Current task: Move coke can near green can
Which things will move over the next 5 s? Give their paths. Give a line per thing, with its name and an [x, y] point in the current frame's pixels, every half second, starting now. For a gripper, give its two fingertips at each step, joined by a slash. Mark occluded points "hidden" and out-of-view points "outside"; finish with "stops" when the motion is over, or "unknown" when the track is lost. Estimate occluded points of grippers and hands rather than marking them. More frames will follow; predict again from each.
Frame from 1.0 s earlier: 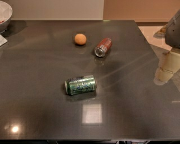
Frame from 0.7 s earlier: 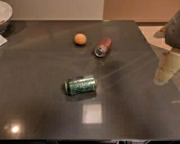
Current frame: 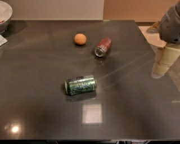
robot gripper: [147, 31]/[155, 77] [128, 29]/[141, 68] [108, 27]/[128, 58] [91, 25]/[115, 51] [85, 29]/[110, 50] [84, 32]/[110, 51] [87, 36]/[114, 52] [91, 40]/[115, 53] [96, 46]/[109, 53] [98, 45]/[110, 52] [98, 44]/[111, 52]

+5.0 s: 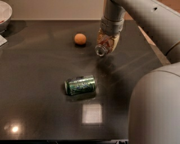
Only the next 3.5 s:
red coke can: [105, 46] [103, 52] [100, 59] [98, 63] [96, 64] [94, 66] [94, 67] [95, 68]
robot gripper: [98, 44]/[111, 52] [94, 50]/[109, 59] [91, 57]/[107, 66] [89, 60]/[105, 69] [87, 62]/[103, 71] [85, 64]/[101, 73] [79, 61]/[108, 74] [74, 57]/[115, 75]

